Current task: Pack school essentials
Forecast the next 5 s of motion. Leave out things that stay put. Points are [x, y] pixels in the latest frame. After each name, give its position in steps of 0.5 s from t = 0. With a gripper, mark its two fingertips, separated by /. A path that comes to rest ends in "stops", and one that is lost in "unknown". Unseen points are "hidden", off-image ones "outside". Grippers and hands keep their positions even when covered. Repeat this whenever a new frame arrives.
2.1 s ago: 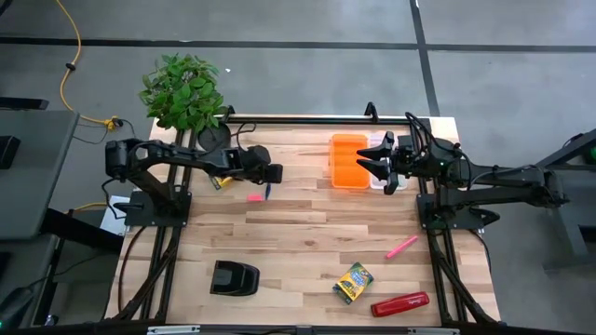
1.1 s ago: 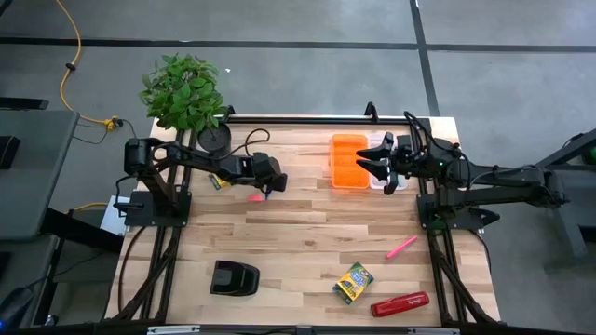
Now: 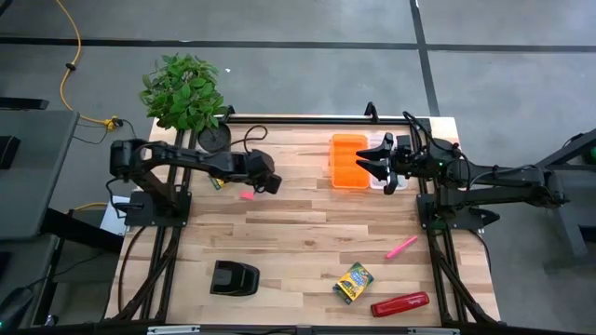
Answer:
blue pen: hidden hidden [287, 162] [296, 171] [297, 169] [296, 167] [303, 167] [336, 168] [359, 171] [375, 159] [384, 159]
robot's left gripper: [264, 177]/[265, 177] [277, 168]/[278, 168] [289, 162]/[289, 163] [298, 170]/[298, 171] [298, 169]/[298, 169] [298, 167]/[298, 167] [296, 161]/[296, 165] [250, 151]/[251, 159] [237, 148]/[238, 155] stops
robot's right gripper: [356, 161]/[356, 154] [355, 161]/[355, 154] [337, 169]/[335, 163] [309, 168]/[308, 160] [292, 164]/[292, 154] [292, 160]/[292, 157] [294, 160]/[294, 159] [335, 167]/[335, 166] [352, 166]/[352, 166] [365, 142]/[366, 142] [383, 147]/[383, 147]

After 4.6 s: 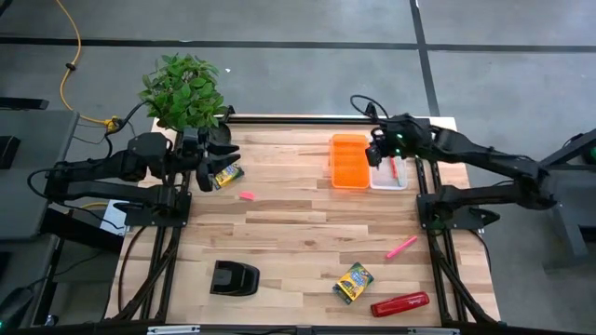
blue pen: [378, 156] [386, 160] [389, 165] [392, 166] stops
robot's right gripper: [371, 144]/[372, 144] [383, 150]/[383, 150] [387, 158]/[388, 158] [385, 157]/[391, 157] [380, 146]/[386, 145] [386, 156]/[386, 156] [385, 155]/[385, 155] [387, 154]/[387, 154] [393, 152]/[393, 152] [377, 142]/[377, 142] [345, 149]/[345, 149]

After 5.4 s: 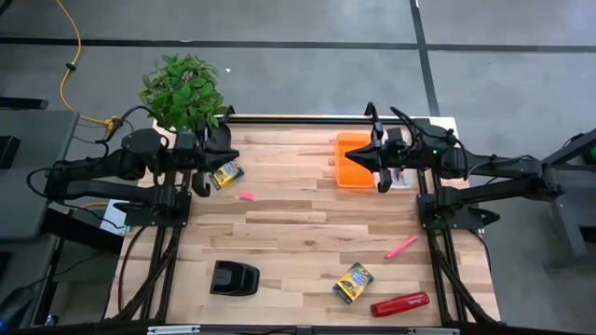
pink highlighter: [401, 247] [401, 247] [401, 247] [401, 247] [401, 247] [401, 246] [399, 244] [397, 242] [390, 235] [368, 208] [346, 181]
robot's right gripper: [345, 155]/[345, 155] [346, 155]/[346, 155] [346, 155]/[346, 155] [342, 191]/[342, 190] [405, 241]/[406, 231] [410, 249]/[409, 238] [407, 247]/[405, 237] [406, 248]/[404, 237] [404, 239]/[404, 238] [392, 246]/[392, 246] [343, 191]/[343, 191]

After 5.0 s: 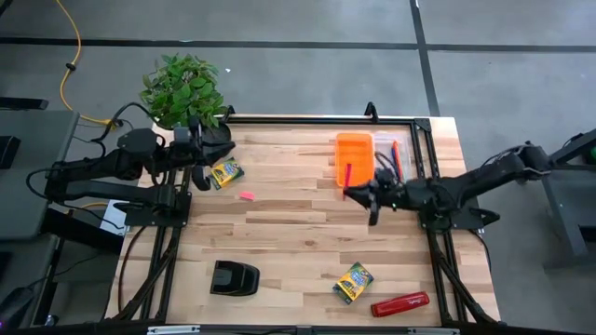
pink highlighter: [346, 181] [343, 166] [339, 150] [357, 152] [381, 158] [392, 161] [393, 163] [394, 165] hidden hidden hidden
robot's right gripper: [343, 191]/[343, 191] [332, 168]/[332, 168] [333, 164]/[333, 164] [380, 158]/[380, 158] [390, 167]/[390, 167] [392, 174]/[393, 174] [392, 172]/[396, 172] [371, 135]/[377, 132] [360, 157]/[360, 148] stops

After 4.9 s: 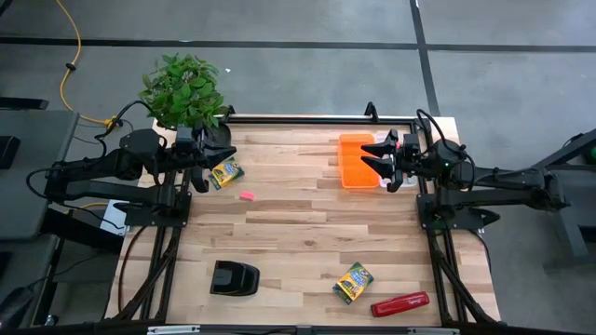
yellow and green crayon box: [353, 283] [353, 283] [353, 283] [353, 283] [353, 283] [358, 277] [365, 269] [371, 263] [373, 262] [370, 248] [367, 234]
robot's right gripper: [361, 157]/[361, 148] [361, 158]/[360, 149] [354, 173]/[352, 164] [351, 244]/[351, 235] [349, 280]/[356, 272] [342, 293]/[350, 286] [350, 294]/[358, 287] [366, 266]/[373, 260] [365, 267]/[370, 263] [365, 262]/[365, 262] [361, 241]/[361, 241]

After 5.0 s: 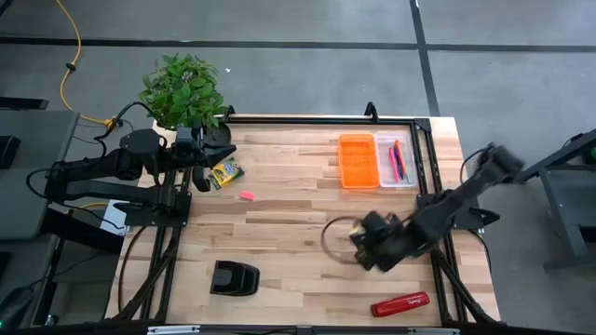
yellow and green crayon box: [367, 234] [354, 205] [341, 176] [364, 168] [387, 161] [391, 154] [393, 152] [397, 150] [400, 149] stops
robot's left gripper: [236, 148]/[236, 148] [247, 158]/[247, 158] [257, 172]/[257, 172] [250, 168]/[250, 168] stops
robot's right gripper: [361, 241]/[361, 241] [352, 197]/[352, 197] [350, 181]/[350, 181] [373, 170]/[373, 170] [386, 169]/[386, 169] [389, 162]/[389, 162] [388, 158]/[388, 158] [392, 153]/[392, 153] [399, 157]/[399, 157] [397, 157]/[397, 157] [396, 157]/[399, 150]

